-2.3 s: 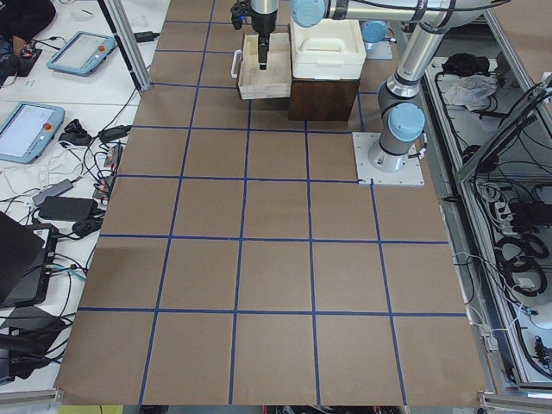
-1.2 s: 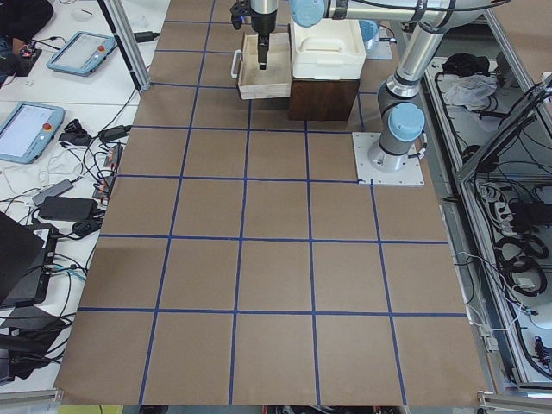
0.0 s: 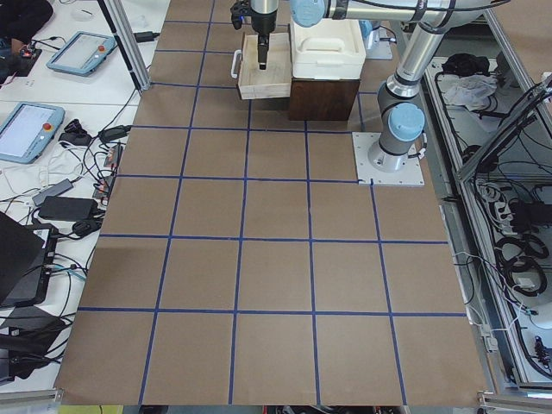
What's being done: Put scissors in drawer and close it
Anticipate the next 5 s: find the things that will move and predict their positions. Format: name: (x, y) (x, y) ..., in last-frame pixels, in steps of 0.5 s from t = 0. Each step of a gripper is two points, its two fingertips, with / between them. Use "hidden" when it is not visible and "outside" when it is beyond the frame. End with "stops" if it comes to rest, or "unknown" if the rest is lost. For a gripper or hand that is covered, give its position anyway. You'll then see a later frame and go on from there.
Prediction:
robot's right gripper: outside outside outside outside outside (254, 3)/(238, 4) (253, 6)/(238, 6) (252, 9)/(236, 9) (250, 9)/(236, 9) (249, 11)/(238, 11) (247, 11)/(241, 11)

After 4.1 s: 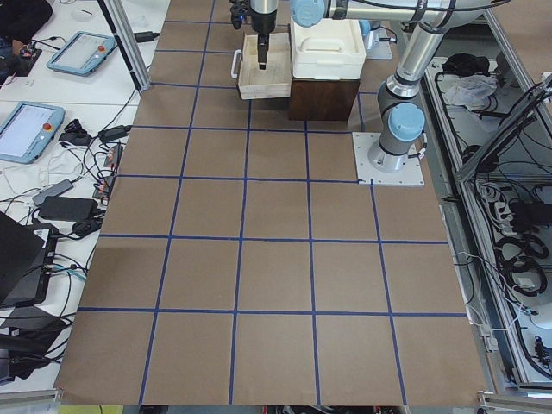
orange-handled scissors: hidden hidden hidden hidden hidden hidden (247, 28) (251, 40) (254, 52) (257, 61) (258, 64)
robot's right gripper: (250, 10)/(236, 10) (248, 12)/(239, 12) (246, 11)/(241, 11) (244, 1)/(238, 1) outside outside (250, 18)/(243, 17) (260, 36)/(253, 35) (262, 49)/(254, 47) (262, 58)/(255, 56) (265, 57)/(250, 54)

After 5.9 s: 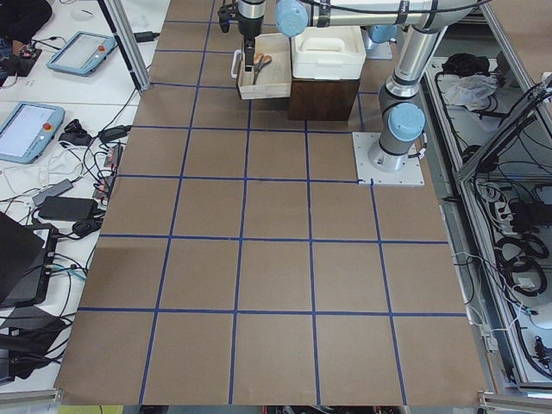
orange-handled scissors: (260, 66) (260, 66) (260, 66) (260, 66) (260, 66) (260, 66) (260, 66) (260, 66) (261, 66) (268, 65) (274, 65)
wooden drawer with white handle: (264, 66) (264, 66) (264, 66) (264, 66) (264, 66) (264, 66) (264, 66) (265, 67) (268, 67) (275, 66) (282, 65)
robot's left gripper: (248, 72)/(248, 54) (231, 66)/(230, 49) (217, 64)/(216, 48) (214, 69)/(212, 54) (219, 77)/(217, 62) (225, 84)/(224, 71) (227, 88)/(226, 75) (232, 90)/(231, 77) (234, 86)/(234, 74) (240, 75)/(239, 63) (247, 74)/(247, 61)
robot's right gripper: (257, 9)/(240, 1) outside outside outside outside stops

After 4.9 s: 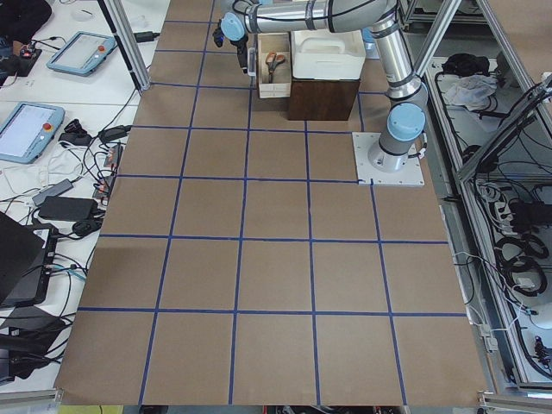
wooden drawer with white handle: (281, 66) (291, 65) (298, 65) (304, 65) (311, 65) stops
robot's left gripper: (246, 73)/(246, 61) (255, 73)/(254, 61) (268, 75)/(268, 63) (277, 75)/(277, 64) (276, 71)/(276, 60) (261, 53)/(260, 40) (256, 53)/(254, 38) (254, 61)/(254, 45) (255, 66)/(254, 50) (255, 66)/(253, 49) (258, 64)/(255, 45)

